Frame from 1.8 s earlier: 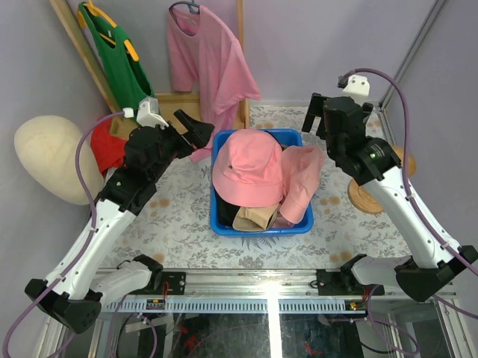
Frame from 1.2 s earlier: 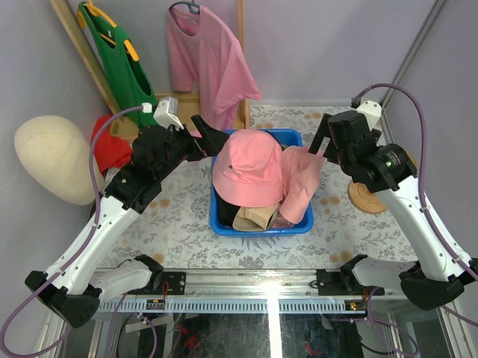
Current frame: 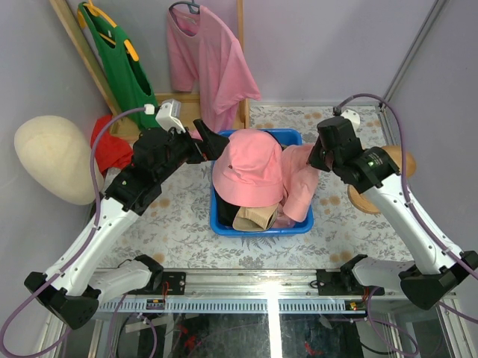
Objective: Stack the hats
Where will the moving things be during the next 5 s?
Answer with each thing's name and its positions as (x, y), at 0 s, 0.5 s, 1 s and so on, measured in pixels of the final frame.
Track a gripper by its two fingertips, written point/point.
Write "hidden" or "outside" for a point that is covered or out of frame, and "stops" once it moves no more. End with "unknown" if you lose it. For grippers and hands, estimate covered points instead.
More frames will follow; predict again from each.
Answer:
pale pink bucket hat: (300, 180) (308, 155) (364, 131) (392, 150) (404, 167) (390, 165) (388, 166) (382, 173) (381, 177) (378, 180) (378, 180)
robot's right gripper: (312, 156)/(312, 156) (322, 130)/(322, 130) (383, 105)/(383, 105) (420, 115)/(420, 115) (422, 139)/(422, 139) (418, 136)/(418, 136) (418, 115)/(418, 115) (397, 148)/(397, 148) (393, 154)/(399, 157) (393, 152)/(408, 164) (395, 150)/(413, 165)

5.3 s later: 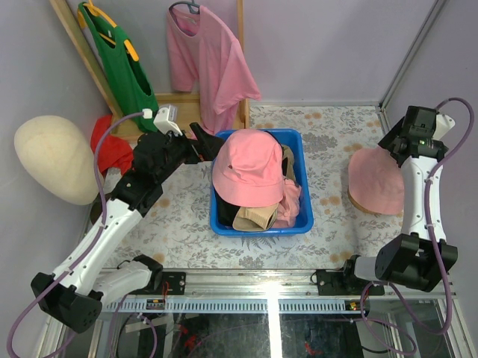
pale pink bucket hat: (378, 181) (377, 179) (377, 178) (378, 178) (378, 177) (378, 177) (376, 176) (363, 171) (342, 159) (332, 152) (332, 151)
wooden hat stand: (380, 181) (379, 180) (378, 180) (378, 180) (378, 180) (378, 180) (376, 179) (364, 174) (343, 162) (333, 155) (333, 155)
robot's left gripper: (201, 141)/(223, 139) (200, 141)/(222, 139) (199, 141)/(221, 138) (197, 140)/(218, 138) (200, 142)/(221, 139) (200, 141)/(221, 139) (200, 141)/(221, 140) (198, 140)/(219, 138) (192, 139)/(214, 137) (186, 142)/(208, 140) (194, 147)/(215, 145)
robot's right gripper: (392, 148)/(415, 167) (391, 146)/(414, 165) (387, 145)/(411, 164) (392, 144)/(414, 166) (415, 145)/(433, 172) (419, 153)/(423, 183) (412, 154)/(412, 182) (400, 145)/(400, 173) (369, 132)/(372, 158) (352, 121)/(358, 146) (362, 106)/(373, 131)

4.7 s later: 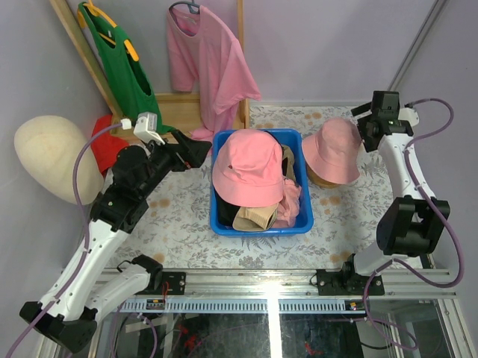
bright pink bucket hat: (249, 169) (249, 169) (249, 169) (249, 169) (249, 169) (249, 169) (249, 167) (262, 152) (288, 126) (332, 122) (337, 138)
robot's left gripper: (189, 145)/(210, 142) (201, 149)/(221, 147) (218, 156)/(237, 156) (228, 159)/(244, 158) (233, 157)/(238, 157) (234, 157)/(236, 157) (229, 153)/(232, 153) (220, 148)/(223, 147) (215, 145)/(218, 144) (215, 140)/(219, 139) (219, 141)/(222, 140)
robot's right gripper: (357, 115)/(366, 140) (367, 102)/(382, 127) (338, 90)/(361, 109) (282, 118)/(310, 127) (266, 142)/(288, 147) (270, 148)/(273, 148) (270, 145)/(270, 145) (271, 122)/(271, 122) (293, 92)/(293, 92) (355, 90)/(355, 90) (350, 118)/(350, 118)

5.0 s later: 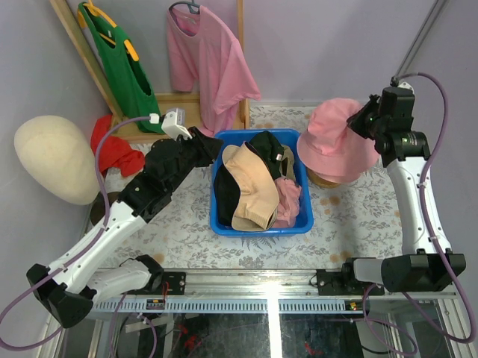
bright pink bucket hat: (338, 139) (335, 145) (333, 147) stops
blue plastic bin: (261, 183) (261, 183) (261, 183) (261, 183) (261, 183) (260, 183) (258, 183) (244, 184) (241, 185) stops
cream bucket hat: (252, 185) (252, 185) (252, 185) (252, 185) (252, 185) (252, 185) (251, 185) (239, 187) (235, 188) stops
robot's left gripper: (219, 141)/(222, 140) (226, 140)/(230, 139) (212, 155)/(228, 152) (196, 169)/(211, 161) (205, 172)/(220, 165) (217, 169)/(221, 168) (214, 171)/(217, 170) (195, 180)/(198, 178) (193, 182)/(195, 181) stops
robot's right gripper: (350, 119)/(350, 119) (352, 136)/(352, 136) (351, 142)/(351, 142) (350, 137)/(353, 140) (349, 136)/(354, 140) (350, 130)/(358, 136) (354, 125)/(364, 133) (363, 115)/(374, 124) (364, 114)/(376, 123) (359, 129)/(369, 139) (361, 132)/(371, 142)

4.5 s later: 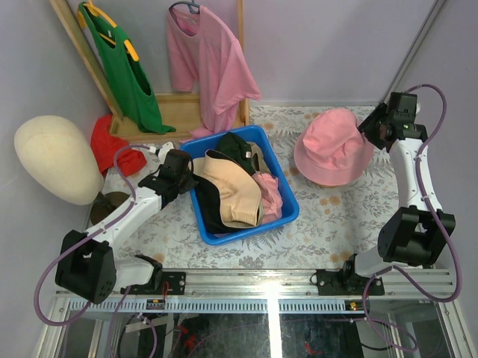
cream bucket hat: (234, 188) (233, 188) (231, 188) (231, 188) (231, 188) (229, 187) (229, 187) (229, 187) (229, 187) (226, 181) (222, 174)
robot's left gripper: (191, 181)/(194, 180) (189, 181)/(192, 180) (189, 181)/(191, 180) (181, 177)/(192, 171) (178, 169)/(191, 161) (185, 167)/(196, 160) (195, 168)/(196, 168) (197, 169)/(197, 169) (197, 168)/(197, 168) (195, 168)/(195, 168) (187, 166)/(188, 165)
robot's right gripper: (359, 129)/(369, 139) (361, 132)/(371, 142) (362, 136)/(372, 146) (391, 93)/(402, 105) (313, 96)/(328, 101) (233, 143)/(248, 141) (215, 158)/(229, 154) (208, 157)/(221, 151) (208, 166)/(215, 161) (212, 158)/(212, 158) (206, 135)/(206, 135)

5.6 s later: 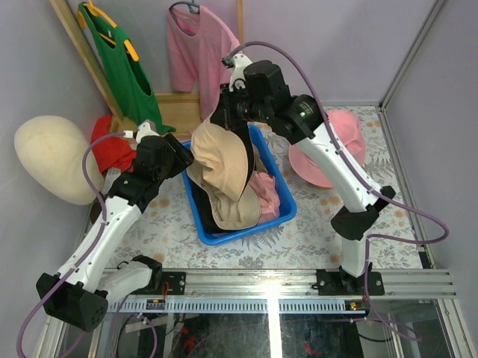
cream bucket hat: (221, 155) (223, 143) (229, 133) (236, 124) (248, 116) (267, 110) (291, 108) (317, 107) (334, 111) (334, 124) (334, 139)
robot's left gripper: (181, 161)/(192, 153) (178, 151)/(190, 141) (189, 138)/(202, 128) (204, 130)/(215, 125) (224, 128)/(234, 126) (248, 110)/(248, 110) (266, 88)/(266, 88) (300, 88)/(300, 88) (320, 101)/(320, 101) (321, 115)/(323, 116) (313, 121)/(323, 126)
robot's right gripper: (212, 119)/(212, 119) (220, 104)/(220, 104) (240, 82)/(240, 82) (244, 77)/(244, 77) (247, 75)/(247, 75) (290, 66)/(290, 66) (323, 60)/(323, 60) (352, 78)/(352, 78) (362, 104)/(362, 104) (364, 126)/(364, 126) (366, 143)/(366, 143)

